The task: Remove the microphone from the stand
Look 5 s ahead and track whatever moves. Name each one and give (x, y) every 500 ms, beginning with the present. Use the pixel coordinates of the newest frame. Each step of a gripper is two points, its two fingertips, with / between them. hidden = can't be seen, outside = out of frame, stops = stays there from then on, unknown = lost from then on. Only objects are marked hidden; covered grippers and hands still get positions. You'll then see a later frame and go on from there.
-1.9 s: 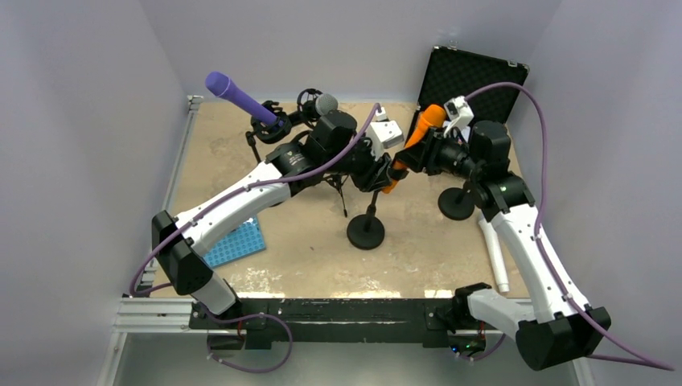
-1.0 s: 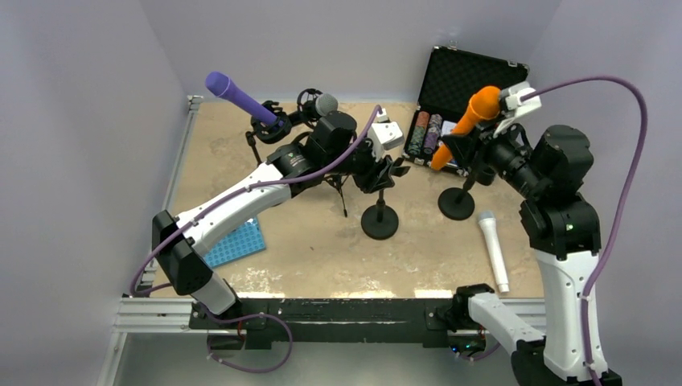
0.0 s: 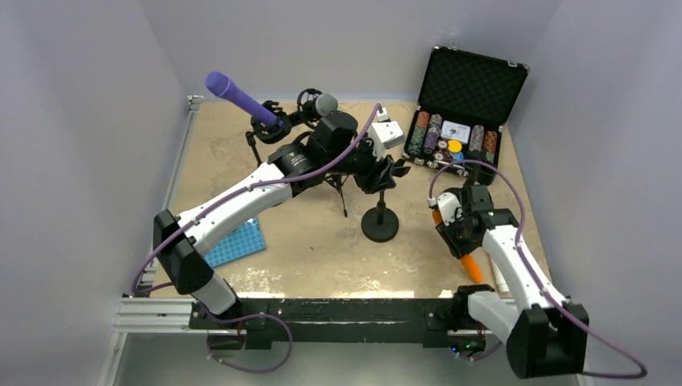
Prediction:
black round-base microphone stand: (383, 203) (383, 203) (383, 203) (383, 203) (382, 208) (379, 223) (375, 234) stops
robot's left gripper: (388, 170)/(395, 184) (387, 171)/(394, 184) (387, 171)/(394, 184) (387, 171)/(394, 184) (388, 173)/(394, 187) (391, 194)/(391, 209) (391, 199)/(389, 215) (386, 194)/(385, 216) (385, 182)/(384, 214) (382, 190)/(381, 208) (382, 195)/(381, 200)
robot's right gripper: (454, 253)/(463, 246) (462, 257)/(471, 250) (464, 260)/(476, 251) (456, 261)/(473, 246) (434, 236)/(446, 220) (410, 208)/(420, 177) (395, 208)/(397, 179) (390, 222)/(390, 201) (386, 219)/(386, 199) (386, 210)/(386, 201) (388, 209)/(388, 203)

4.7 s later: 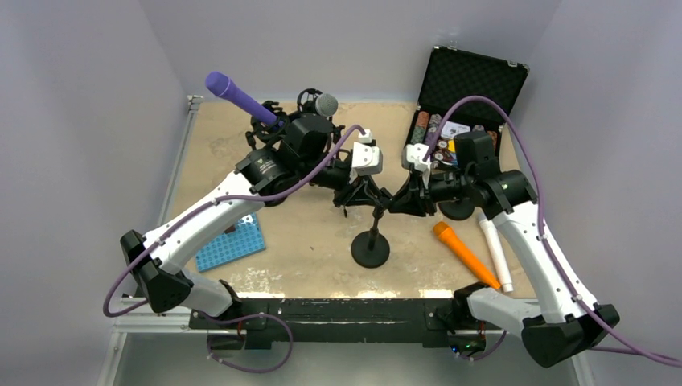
black round-base microphone stand: (373, 232) (373, 232) (373, 232) (373, 232) (386, 214) (409, 188) (420, 178) (423, 173) stops
robot's left gripper: (381, 197)/(381, 203) (382, 195)/(382, 200) (376, 207)/(376, 211) (374, 213)/(374, 216) (365, 191)/(369, 223) (360, 189)/(366, 224) (361, 190)/(366, 225) (361, 193)/(365, 228) stops
robot's right gripper: (388, 208)/(388, 203) (388, 209)/(388, 204) (384, 220)/(385, 215) (383, 226)/(383, 221) (388, 214)/(389, 209) (417, 167)/(421, 164) (430, 153)/(435, 150) (430, 151)/(434, 149) (435, 152)/(439, 150) (435, 155)/(440, 153) (440, 152)/(445, 151)

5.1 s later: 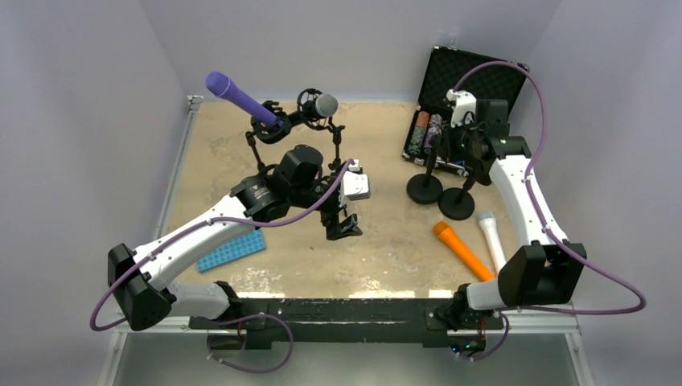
robot's left gripper: (359, 197)/(362, 232) (360, 197)/(362, 232) (360, 197)/(363, 232) (361, 190)/(361, 228) (316, 149)/(325, 199) (295, 188)/(301, 229) (299, 187)/(309, 224) (301, 184)/(311, 221) stops
robot's right gripper: (439, 152)/(444, 151) (437, 149)/(442, 148) (439, 153)/(443, 151) (431, 149)/(457, 138) (405, 139)/(426, 115) (353, 136)/(364, 112) (337, 137)/(343, 111) (333, 139)/(339, 116) (326, 141)/(332, 121) (327, 136)/(333, 123) (328, 135)/(332, 125)

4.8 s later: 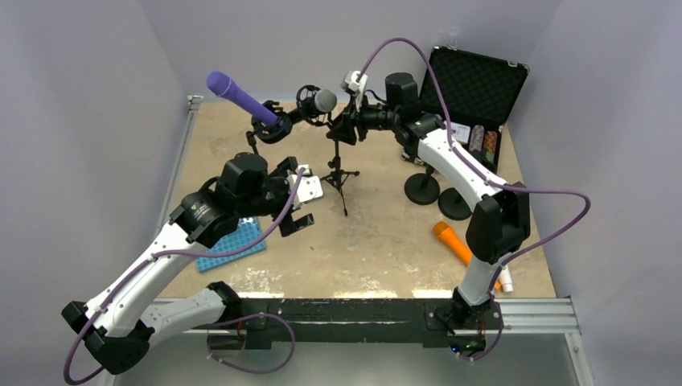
black microphone with silver head: (304, 111) (310, 110) (317, 116) (322, 136) (328, 156) (314, 179) (301, 189) (302, 191) (305, 193) stops
black tripod stand with shock mount: (331, 148) (336, 148) (342, 154) (349, 172) (357, 189) (343, 206) (333, 215) stops
robot's left gripper: (302, 182)/(312, 218) (302, 182)/(313, 218) (303, 181)/(313, 218) (298, 187)/(305, 224) (288, 195)/(293, 234) (273, 197)/(278, 237) (268, 200)/(273, 239) (268, 203)/(273, 242) (278, 198)/(284, 239) (274, 206)/(282, 248) (284, 200)/(292, 239)
robot's right gripper: (328, 134)/(332, 124) (330, 134)/(334, 124) (340, 139)/(345, 129) (352, 154)/(356, 143) (355, 176)/(357, 164) (341, 197)/(341, 184) (328, 210)/(327, 196) (332, 214)/(329, 199) (350, 227)/(349, 198) (379, 196)/(387, 163) (356, 179)/(357, 145)

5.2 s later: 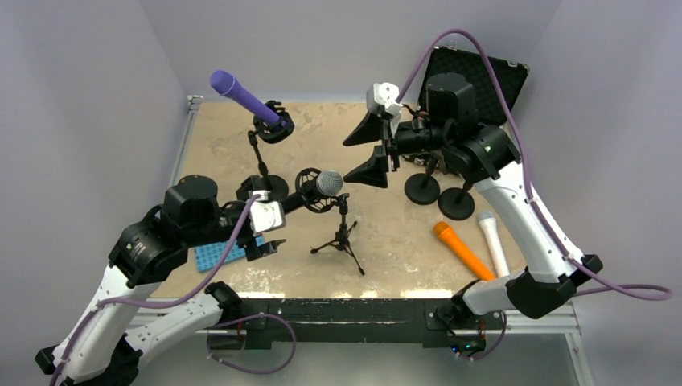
black microphone with silver head: (307, 195) (307, 195) (307, 194) (318, 185) (333, 174) (344, 164) (351, 155) (357, 147) (358, 140) (361, 137) (368, 104)
robot's left gripper: (276, 198)/(286, 238) (286, 194)/(295, 233) (294, 193)/(303, 228) (295, 192)/(304, 227) (297, 191)/(307, 227) (292, 178)/(305, 217) (275, 172)/(288, 216) (301, 137)/(313, 184) (344, 124)/(350, 163) (351, 146)/(352, 161) (361, 119)/(366, 134)
robot's right gripper: (344, 177)/(344, 143) (338, 193)/(333, 156) (329, 199)/(322, 167) (330, 192)/(326, 170) (347, 188)/(345, 165) (369, 167)/(370, 143) (383, 168)/(386, 143) (402, 165)/(407, 136) (388, 148)/(393, 120) (383, 138)/(390, 110) (377, 119)/(396, 82)

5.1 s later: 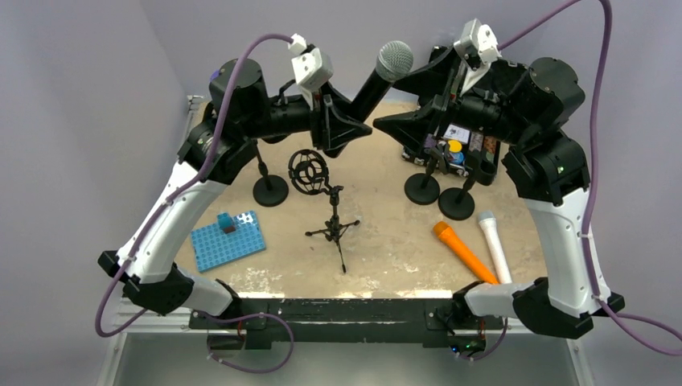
black microphone with silver head: (369, 98) (375, 88) (398, 74) (427, 134) (451, 233) (455, 232) (457, 245) (460, 230) (447, 235) (437, 242) (450, 257)
robot's left gripper: (367, 113)/(371, 127) (375, 105)/(380, 118) (365, 94)/(379, 119) (336, 77)/(357, 111) (330, 63)/(352, 101) (332, 67)/(353, 105) (333, 71)/(353, 108) (336, 75)/(355, 112) (336, 77)/(355, 114) (339, 79)/(357, 116) (341, 81)/(358, 118)
robot's right gripper: (375, 119)/(392, 81) (358, 89)/(366, 67) (371, 73)/(377, 61) (417, 138)/(426, 124) (438, 231)/(445, 220) (452, 232)/(460, 223) (458, 242)/(465, 232) (459, 229)/(467, 219) (432, 236)/(438, 225) (424, 246)/(428, 236) (437, 259)/(442, 248)

